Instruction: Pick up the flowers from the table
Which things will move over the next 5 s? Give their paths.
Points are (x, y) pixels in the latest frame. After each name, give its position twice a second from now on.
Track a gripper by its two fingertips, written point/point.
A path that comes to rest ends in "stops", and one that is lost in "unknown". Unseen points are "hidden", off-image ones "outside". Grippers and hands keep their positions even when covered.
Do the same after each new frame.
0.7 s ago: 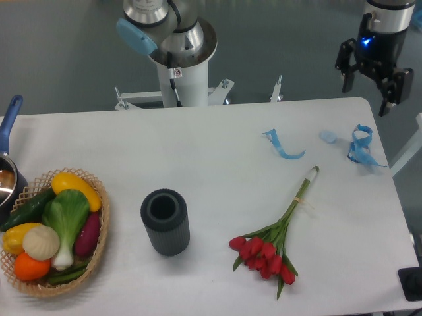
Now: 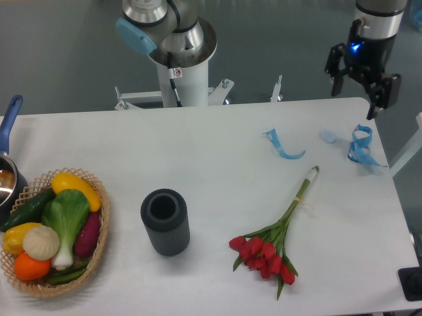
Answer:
red tulip bouquet: (274, 238) (274, 238) (274, 238) (274, 238) (274, 238) (274, 238) (273, 237) (268, 234) (260, 228) (253, 222) (248, 219)
gripper: (369, 116)/(336, 94) (339, 134)/(305, 113) (312, 181)/(281, 160) (306, 206)/(275, 187) (302, 226)/(271, 206) (299, 228)/(269, 209) (293, 227)/(268, 212) (287, 223)/(277, 217) (288, 220)/(281, 216) (276, 217)/(268, 213) (256, 196)/(246, 191)

